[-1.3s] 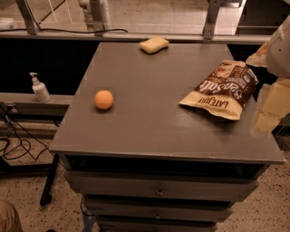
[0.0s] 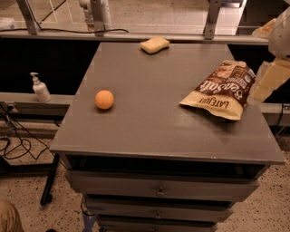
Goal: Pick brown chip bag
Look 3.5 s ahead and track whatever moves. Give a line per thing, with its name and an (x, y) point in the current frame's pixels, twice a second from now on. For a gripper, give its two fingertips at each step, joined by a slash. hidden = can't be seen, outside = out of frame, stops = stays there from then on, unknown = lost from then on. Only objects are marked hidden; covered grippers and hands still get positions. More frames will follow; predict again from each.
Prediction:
brown chip bag: (223, 90) (223, 90) (223, 90) (223, 90) (222, 90) (220, 89) (217, 85) (206, 75)
robot gripper: (252, 101)/(253, 34) (250, 94)/(251, 33) (248, 93)/(247, 40) (244, 96)/(243, 54) (240, 92)/(238, 68) (238, 88)/(236, 75) (234, 80)/(233, 72) (224, 66)/(223, 59)

